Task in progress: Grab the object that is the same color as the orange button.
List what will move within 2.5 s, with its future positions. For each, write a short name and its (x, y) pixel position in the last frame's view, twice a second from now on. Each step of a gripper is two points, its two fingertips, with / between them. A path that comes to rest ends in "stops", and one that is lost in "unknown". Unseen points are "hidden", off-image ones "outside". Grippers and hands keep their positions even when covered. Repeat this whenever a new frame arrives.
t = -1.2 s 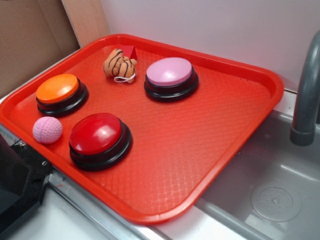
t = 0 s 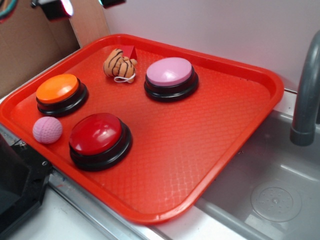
orange striped plush tiger: (119, 65) (121, 65) (122, 65) (123, 64) (106, 35) (89, 7)
robot's right gripper: (73, 23)/(114, 12) (94, 48)/(127, 30) (103, 75)/(133, 61) (110, 76)/(134, 66) (101, 40)/(125, 35) (93, 14)/(115, 16)

